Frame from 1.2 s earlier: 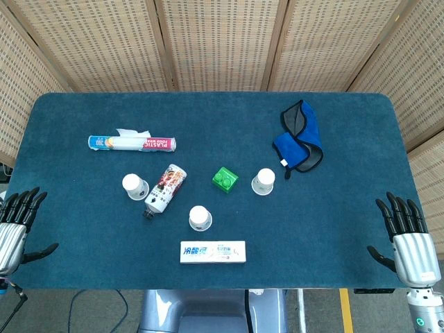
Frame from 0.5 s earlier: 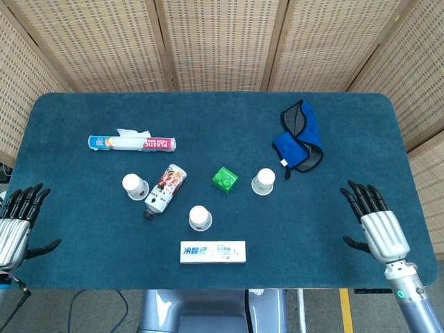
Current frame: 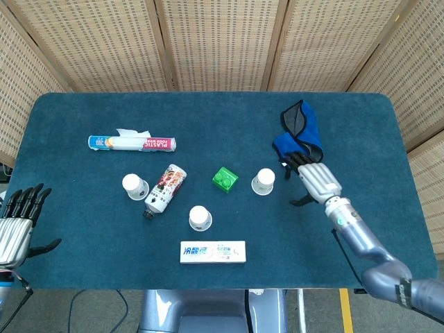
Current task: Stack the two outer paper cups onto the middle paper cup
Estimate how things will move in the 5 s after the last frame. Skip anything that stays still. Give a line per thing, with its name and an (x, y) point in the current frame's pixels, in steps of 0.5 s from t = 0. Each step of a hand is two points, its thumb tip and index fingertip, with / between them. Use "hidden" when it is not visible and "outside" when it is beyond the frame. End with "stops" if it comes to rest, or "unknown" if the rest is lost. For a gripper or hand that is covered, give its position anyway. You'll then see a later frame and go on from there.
white paper cup: (264, 182) (263, 182) (257, 182) (236, 196) (209, 214) (198, 217) stops
left robot hand: (61, 239)/(51, 189) (59, 237)/(49, 186) (58, 236)/(46, 185) (59, 237)/(49, 186) (61, 237)/(51, 186) (60, 237)/(49, 186) (59, 236)/(48, 185) (60, 232)/(51, 180) (69, 214)/(64, 163) (105, 204)/(114, 157) (129, 196)/(136, 169)
right robot hand: (290, 202)/(280, 160) (271, 192)/(263, 164) (260, 190)/(256, 169) (241, 204)/(234, 181) (216, 222)/(204, 200) (206, 224)/(191, 203) (206, 222)/(188, 196) (230, 218)/(204, 176) (314, 194)/(292, 159) (355, 238)/(352, 192) (361, 245)/(363, 197)

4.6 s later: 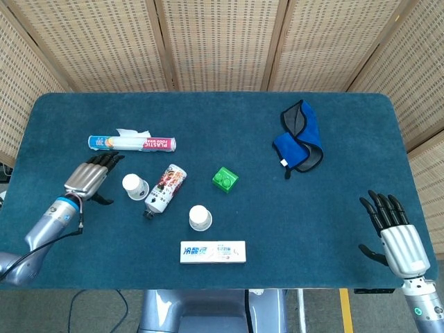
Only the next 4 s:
white paper cup: (135, 187) (136, 186) (137, 182) (177, 202) (205, 218) (197, 210) (198, 215) stops
left robot hand: (113, 202)/(124, 156) (133, 195)/(139, 172) (139, 189)/(141, 172) (178, 212)/(185, 194) (203, 227)/(213, 211) (197, 218)/(206, 203) (197, 223)/(207, 207) (189, 228)/(218, 185) (98, 216)/(88, 164)
right robot hand: (359, 246)/(361, 198) (361, 245)/(364, 197) (365, 242)/(370, 195) (369, 240)/(375, 193) (375, 239)/(384, 192) (377, 239)/(387, 191) (377, 239)/(387, 191) (378, 239)/(388, 191) (383, 241)/(391, 194)

